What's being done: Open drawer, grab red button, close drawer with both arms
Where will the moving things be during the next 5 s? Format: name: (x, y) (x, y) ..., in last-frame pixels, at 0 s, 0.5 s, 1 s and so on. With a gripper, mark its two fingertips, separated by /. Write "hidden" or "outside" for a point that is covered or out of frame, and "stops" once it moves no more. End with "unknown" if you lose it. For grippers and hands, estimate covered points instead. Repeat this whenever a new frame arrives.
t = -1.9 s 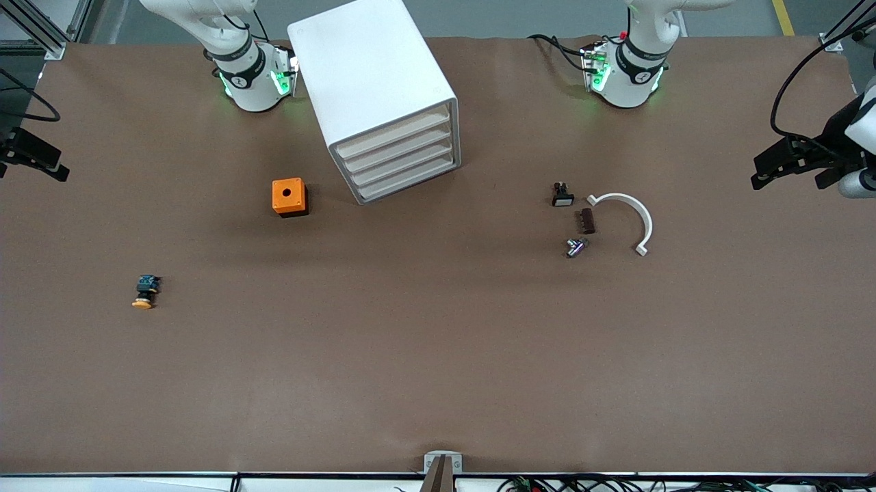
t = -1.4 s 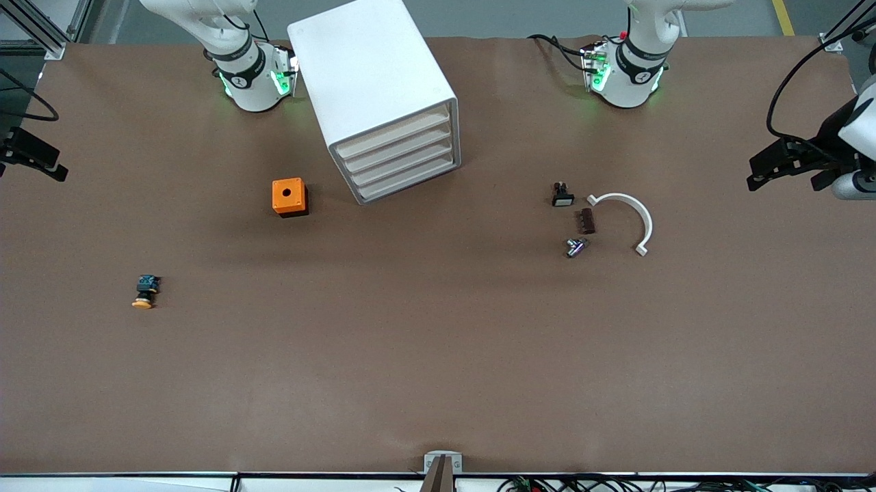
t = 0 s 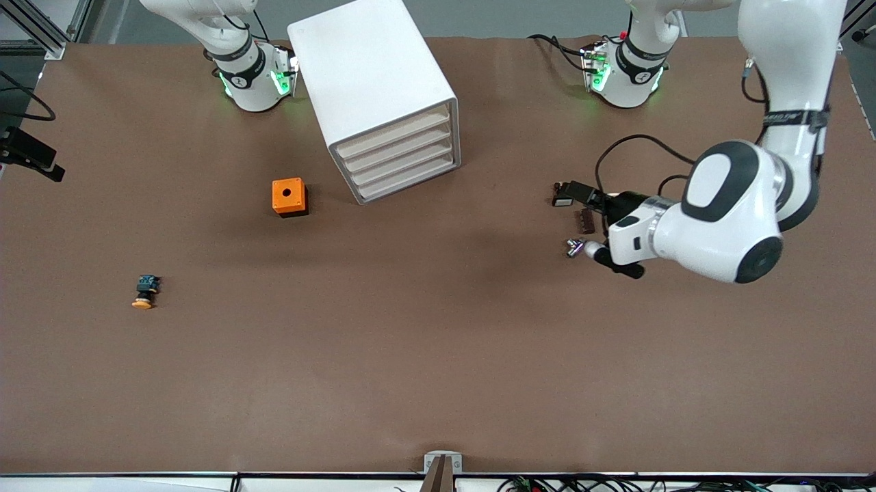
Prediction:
white cabinet drawer: (378, 101) (378, 101) (378, 101) (378, 101) (378, 101) (378, 101) (378, 101) (378, 101) (378, 103) (380, 107) (387, 122)
robot's left gripper: (564, 188)/(595, 204) (515, 194)/(531, 207) (465, 175)/(475, 188) (440, 158)/(447, 175) (428, 151)/(431, 167) (411, 145)/(415, 160) (404, 145)/(408, 154) (399, 144)/(402, 151) (398, 145)/(400, 149) (397, 149)/(399, 151) (404, 165)/(405, 167)
robot's right gripper: (1, 172)/(60, 176) (1, 173)/(60, 177) (1, 173)/(60, 177) (2, 173)/(61, 177) (2, 173)/(61, 177) (1, 173)/(60, 177) (0, 173)/(59, 177) (4, 175)/(63, 179) (50, 171)/(103, 180) (126, 147)/(175, 167) (215, 141)/(256, 168)

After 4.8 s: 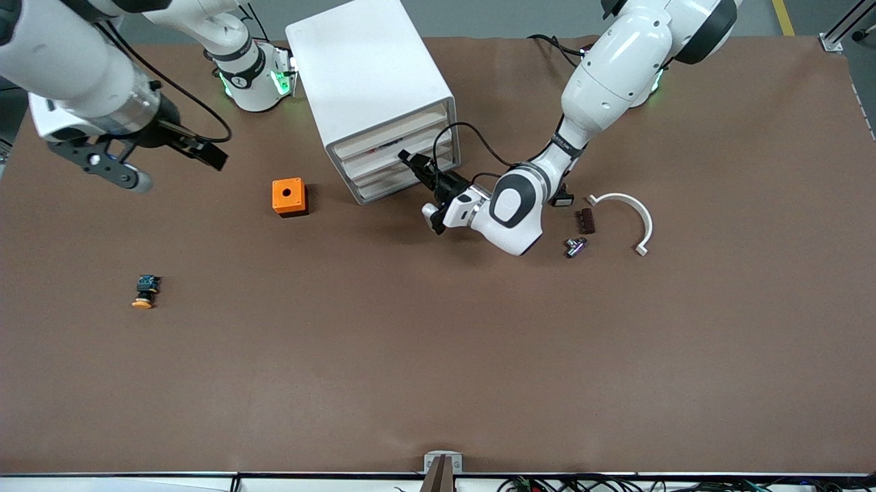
white cabinet drawer: (381, 109) (394, 136) (407, 163) stops
red push button: hidden hidden (412, 186) (413, 190) (412, 193) (412, 193) (412, 193) (412, 193) (400, 194) (333, 199) (270, 209)
robot's left gripper: (399, 153)/(400, 156) (414, 183)/(415, 186) (429, 203)/(430, 206) (430, 207)/(432, 211) (435, 211)/(448, 223) (448, 218)/(467, 231) (485, 243)/(512, 254) (523, 264)/(558, 276) (528, 275)/(568, 278) (505, 274)/(543, 260) (454, 257)/(491, 243)
robot's right gripper: (173, 140)/(219, 164) (268, 148)/(303, 179) (347, 163)/(372, 197) (388, 177)/(407, 212) (397, 174)/(416, 208) (399, 168)/(418, 200) (402, 166)/(422, 198) (403, 171)/(422, 198) (410, 182)/(419, 195) (363, 177)/(375, 193) (257, 191)/(275, 203)

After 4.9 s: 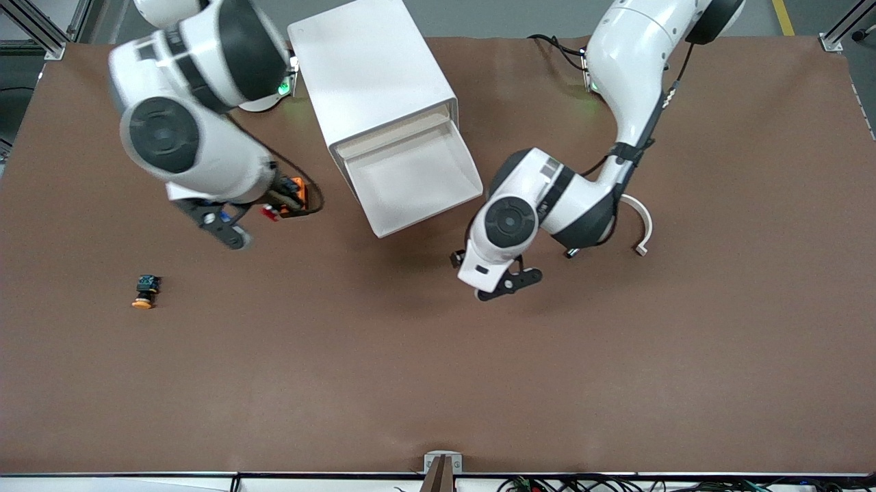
white cabinet drawer: (409, 168) (404, 162) (400, 155) (395, 147) (391, 137) (387, 126) (383, 116) (379, 106) stops
red push button: (278, 204) (236, 233) (195, 262) (172, 281) (176, 287) (179, 292) (181, 296) stops
robot's left gripper: (464, 260)/(502, 246) (431, 247)/(468, 234) (408, 230)/(444, 218) (395, 214)/(430, 202) (385, 197)/(420, 187) (378, 183)/(413, 173) (370, 174)/(405, 162) (374, 180)/(408, 168) (425, 230)/(463, 221) (505, 268)/(547, 264) (562, 276)/(607, 270)
robot's right gripper: (278, 185)/(295, 198) (188, 227)/(207, 233) (182, 254)/(201, 257) (157, 276)/(175, 277) (169, 286)/(186, 288) (174, 288)/(189, 290) (172, 290)/(187, 292) (171, 290)/(190, 292) (155, 288)/(192, 292) (126, 271)/(167, 276) (95, 239)/(142, 243)

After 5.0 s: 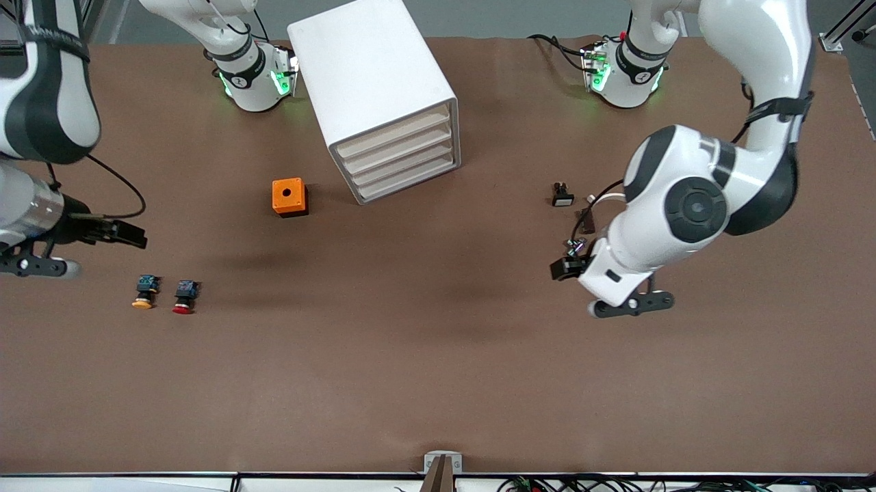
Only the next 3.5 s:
robot's left gripper: (559, 276)/(604, 270) (670, 281)/(721, 278) (703, 243)/(756, 239) (708, 206)/(763, 202) (722, 191)/(776, 190) (737, 191)/(795, 191) (725, 196)/(783, 196) (728, 192)/(787, 193)
robot's right gripper: (97, 241)/(143, 244) (40, 198)/(94, 202) (13, 196)/(71, 202) (4, 196)/(63, 202) (4, 196)/(63, 202) (2, 196)/(62, 202) outside/(55, 201) outside/(46, 197)

